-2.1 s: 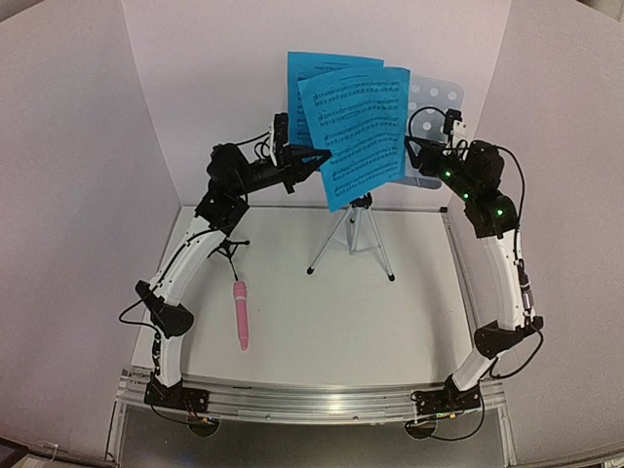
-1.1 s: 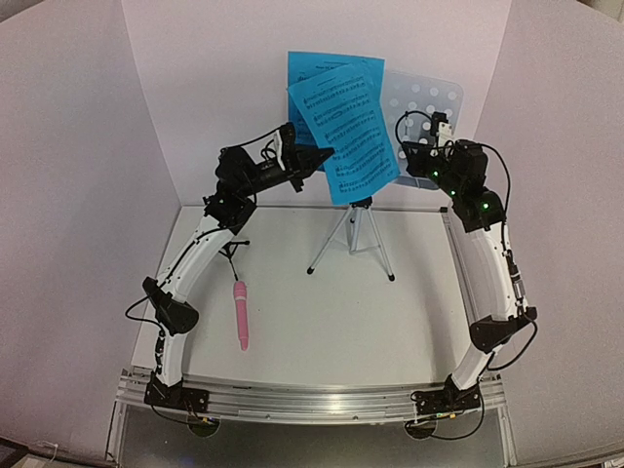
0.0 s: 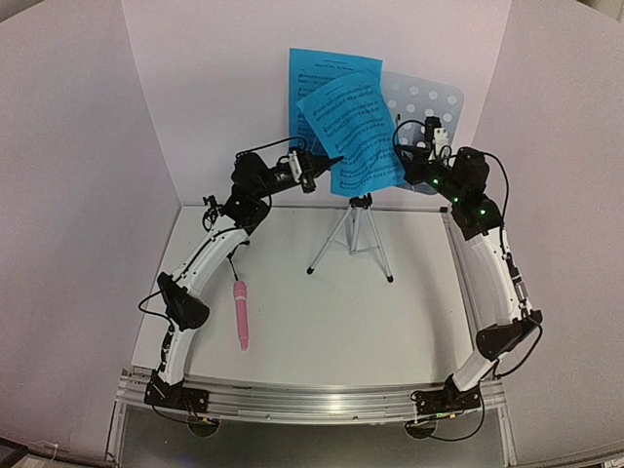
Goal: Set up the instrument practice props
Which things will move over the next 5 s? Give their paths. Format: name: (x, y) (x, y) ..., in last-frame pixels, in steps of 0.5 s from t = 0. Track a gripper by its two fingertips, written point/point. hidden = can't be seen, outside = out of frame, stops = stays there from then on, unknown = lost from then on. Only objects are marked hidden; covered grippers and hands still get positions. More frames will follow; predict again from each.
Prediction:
left gripper: (342, 156)/(343, 158) (342, 151)/(343, 153) (347, 156)/(348, 158) (352, 163)/(353, 165) (354, 165)/(355, 167) (355, 168)/(356, 170) (357, 171)/(358, 173) stops
right gripper: (394, 147)/(396, 144) (391, 149)/(393, 146) (389, 150)/(391, 147) (385, 153)/(389, 148) (384, 153)/(389, 148) (389, 140)/(404, 131) (400, 115)/(415, 109) (390, 136)/(402, 131) (393, 137)/(402, 133) stops

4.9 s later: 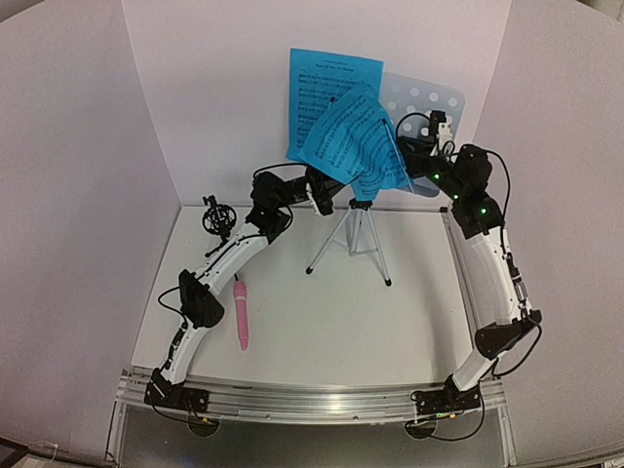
blue sheet music page: (358, 141) (357, 142) (361, 140) (374, 137) (377, 137) (382, 136) (395, 136) stops
left gripper: (358, 175)/(359, 177) (357, 176)/(359, 179) (341, 162)/(360, 187) (329, 137)/(348, 170) (348, 140)/(367, 164) (363, 149)/(382, 169) (356, 170)/(375, 190) (349, 189)/(364, 206) (371, 197)/(383, 214) (375, 186)/(386, 198) (380, 190)/(382, 193)
right gripper: (396, 140)/(401, 137) (395, 143)/(400, 140) (401, 146)/(405, 142) (417, 146)/(421, 143) (421, 149)/(425, 146) (427, 151)/(431, 148) (438, 153)/(442, 152) stops

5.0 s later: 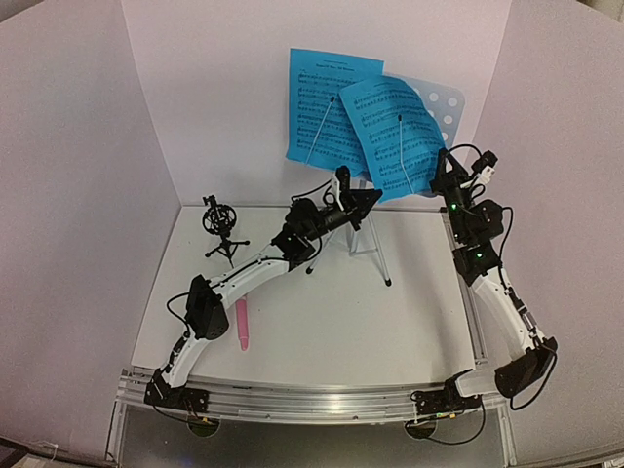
blue sheet music page: (395, 136) (392, 131) (395, 129) (406, 124) (406, 124) (405, 127) (410, 131) stops
left gripper: (380, 190)/(382, 193) (369, 181)/(370, 183) (363, 174)/(364, 176) (359, 160)/(360, 162) (360, 160)/(361, 162) (361, 163)/(362, 165) (363, 167)/(364, 169) (364, 167)/(365, 169) (363, 164)/(366, 169) (359, 158)/(366, 169) (357, 155)/(367, 172)
right gripper: (439, 150)/(443, 148) (436, 150)/(440, 148) (433, 154)/(437, 152) (435, 156)/(439, 154) (435, 156)/(439, 154) (435, 158)/(439, 156) (439, 164)/(443, 162) stops

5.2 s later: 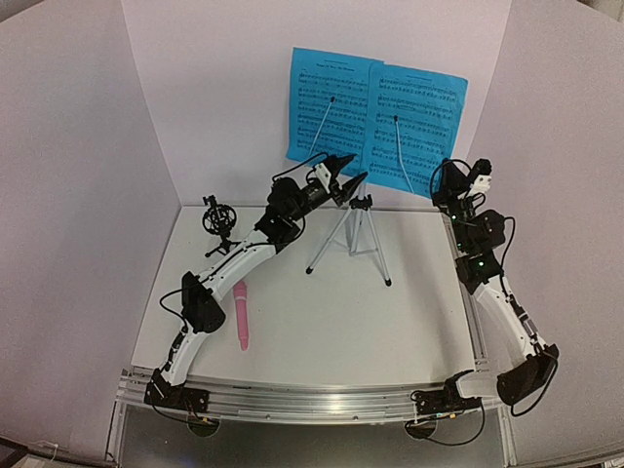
left gripper: (356, 154)/(368, 173) (355, 154)/(367, 173) (356, 156)/(367, 175) (357, 160)/(367, 179) (358, 163)/(368, 182) (359, 164)/(368, 183) (358, 169)/(368, 189) (346, 169)/(356, 190) (311, 156)/(324, 173) (277, 143)/(292, 156) (270, 146)/(285, 159)
right gripper: (443, 161)/(447, 159) (447, 160)/(451, 158) (449, 161)/(452, 159) (447, 163)/(451, 161) (445, 164)/(450, 162) (443, 163)/(452, 163) (442, 166)/(454, 167) (442, 171)/(454, 173) (440, 176)/(449, 176) (438, 181)/(443, 179) (438, 181)/(446, 180)

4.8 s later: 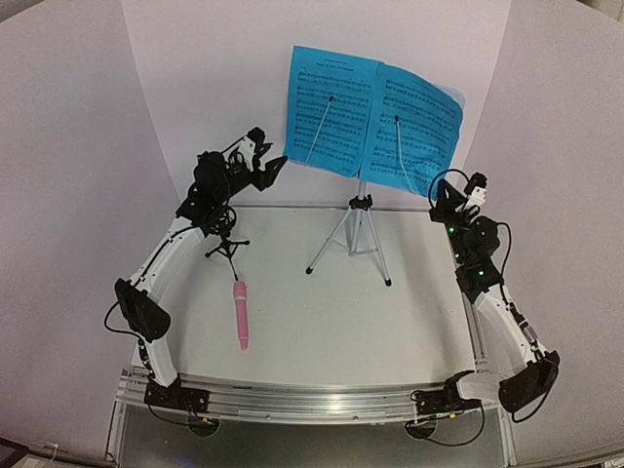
pink microphone: (241, 313) (241, 313) (241, 313) (241, 313) (240, 313) (238, 313) (236, 313) (242, 310) (218, 228) (201, 182) (209, 186)
left gripper: (273, 143)/(288, 157) (264, 149)/(279, 164) (254, 156)/(270, 172) (231, 225)/(247, 235) (220, 271)/(237, 277) (224, 290)/(240, 294) (227, 310)/(244, 311) (239, 302)/(253, 312) (211, 222)/(231, 225) (193, 180)/(212, 178) (201, 184)/(219, 183)
right gripper: (438, 181)/(443, 179) (438, 181)/(451, 182) (438, 181)/(460, 184) (372, 225)/(393, 219) (338, 253)/(359, 243) (340, 263)/(361, 255) (342, 274)/(364, 267) (341, 272)/(363, 266) (336, 267)/(358, 261) stops

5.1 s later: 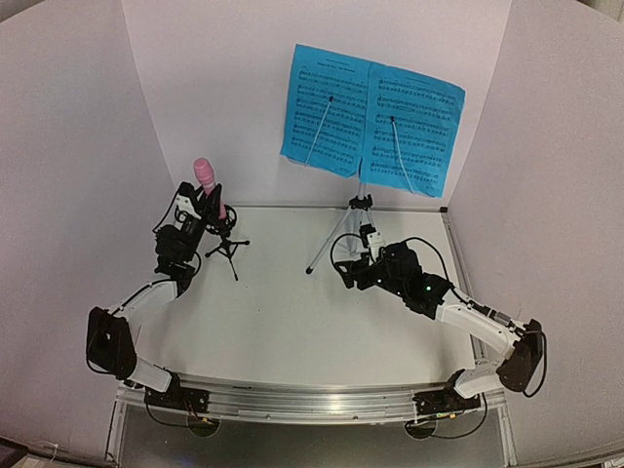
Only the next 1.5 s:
pink microphone: (211, 187) (220, 223) stops
left gripper: (202, 185)/(220, 184) (205, 185)/(229, 193) (157, 181)/(192, 188) (126, 236)/(152, 236)
right gripper: (334, 265)/(357, 259) (334, 265)/(357, 259) (356, 254)/(373, 251) (419, 268)/(428, 251)

